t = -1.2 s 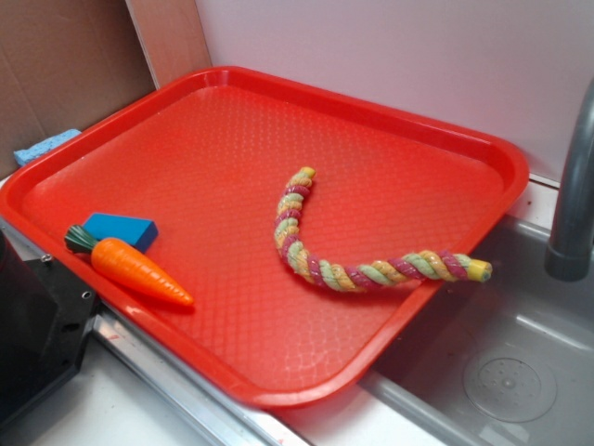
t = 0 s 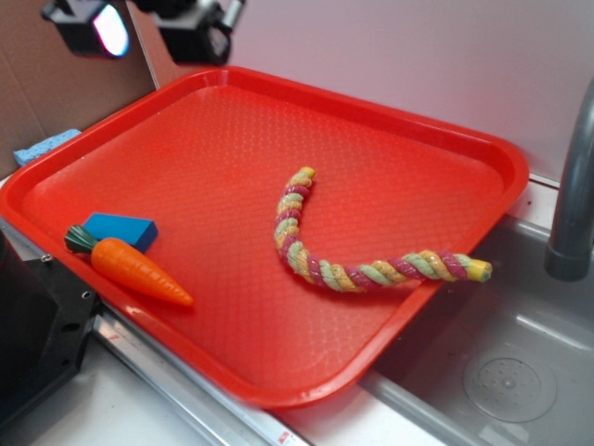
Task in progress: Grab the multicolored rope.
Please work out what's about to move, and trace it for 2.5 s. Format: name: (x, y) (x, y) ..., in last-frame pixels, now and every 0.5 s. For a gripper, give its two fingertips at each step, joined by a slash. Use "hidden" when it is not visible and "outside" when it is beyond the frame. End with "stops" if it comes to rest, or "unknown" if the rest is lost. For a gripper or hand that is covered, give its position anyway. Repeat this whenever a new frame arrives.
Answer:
multicolored twisted rope: (346, 276) (346, 276) (346, 276) (339, 278) (327, 282) (272, 241)
robot's right gripper: (121, 57)/(201, 61) (199, 148)/(276, 154) (252, 202)/(322, 212) (279, 214)/(316, 216) (276, 211)/(303, 216) (233, 105)/(258, 112)

